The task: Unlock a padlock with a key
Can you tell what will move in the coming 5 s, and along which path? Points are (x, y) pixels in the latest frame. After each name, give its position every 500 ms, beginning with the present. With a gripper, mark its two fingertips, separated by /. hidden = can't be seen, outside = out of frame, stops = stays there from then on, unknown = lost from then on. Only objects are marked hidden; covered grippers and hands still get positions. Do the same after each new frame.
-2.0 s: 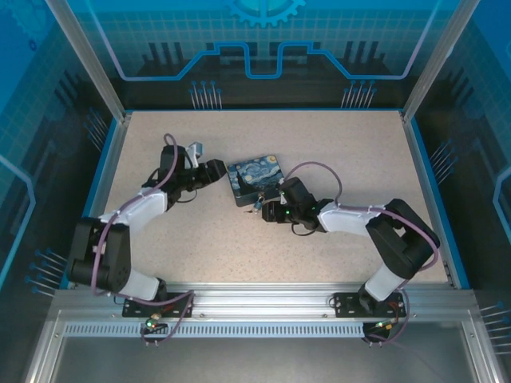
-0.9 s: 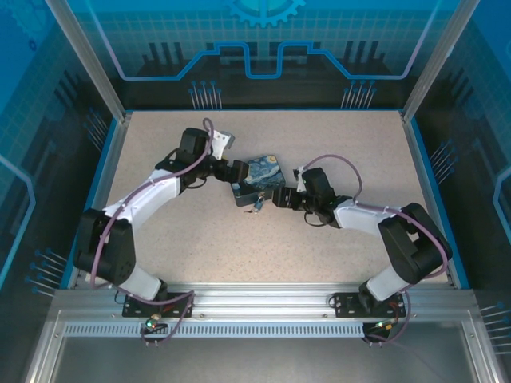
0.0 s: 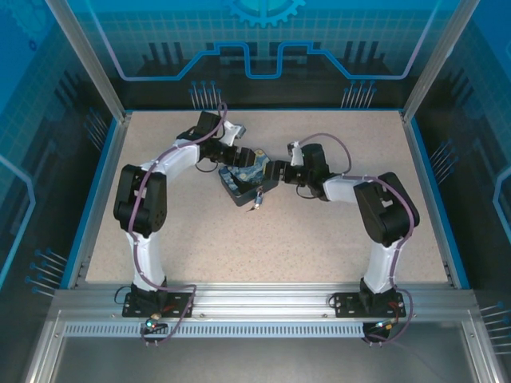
Starry Night tin box: (249, 177) (248, 180) (244, 188) stops
small silver keys: (253, 208) (253, 209) (255, 213) hidden hidden (275, 205) (274, 205) (274, 205) (273, 205) stops
robot's left gripper: (238, 156)/(254, 161) (235, 164)/(250, 168) (229, 175)/(245, 177) stops
robot's right gripper: (265, 167)/(278, 170) (278, 176)/(294, 177) (266, 207)/(280, 204) (255, 208)/(271, 203) (267, 206)/(281, 201) (276, 210)/(292, 203) (266, 206)/(279, 196) (267, 206)/(276, 199) (268, 203)/(271, 200) stops

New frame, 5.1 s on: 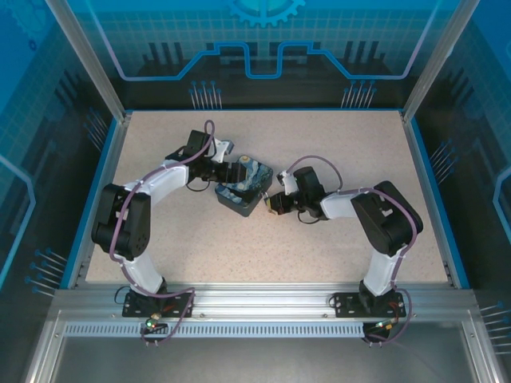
small blue padlock: (267, 199) (267, 198) (268, 191) (268, 184) (272, 182) (281, 178) (302, 176) (316, 184) (322, 188) stops
small silver keys: (272, 209) (271, 207) (271, 201) (270, 193) (274, 191) (283, 188) (302, 186) (314, 192) (319, 195) stops
robot's left gripper: (227, 173)/(244, 176) (228, 172)/(245, 176) (228, 172)/(245, 176) (228, 171)/(246, 176) (228, 171)/(246, 176) (228, 171)/(247, 176) (221, 147)/(243, 154) (209, 151)/(233, 158) (192, 155)/(218, 157) (160, 176)/(188, 170) (152, 189)/(180, 183)
robot's right gripper: (269, 202)/(270, 202) (269, 199)/(269, 199) (269, 191)/(269, 191) (268, 184)/(268, 184) (273, 181)/(273, 181) (280, 184)/(280, 184) (312, 180)/(312, 180) (321, 192)/(322, 192) (326, 184)/(335, 188) (349, 176)/(376, 184) (350, 187)/(377, 192)

